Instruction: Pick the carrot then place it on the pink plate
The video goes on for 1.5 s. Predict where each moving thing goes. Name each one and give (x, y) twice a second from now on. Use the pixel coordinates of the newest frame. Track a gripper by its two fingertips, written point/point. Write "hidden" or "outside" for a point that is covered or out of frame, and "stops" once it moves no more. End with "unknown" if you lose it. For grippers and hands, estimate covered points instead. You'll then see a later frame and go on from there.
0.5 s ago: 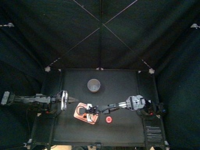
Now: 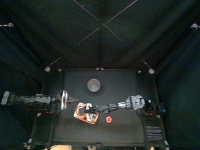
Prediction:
right gripper: (86, 109)/(84, 118) (90, 103)/(90, 112) (105, 100)/(106, 109) (117, 100)/(118, 109)

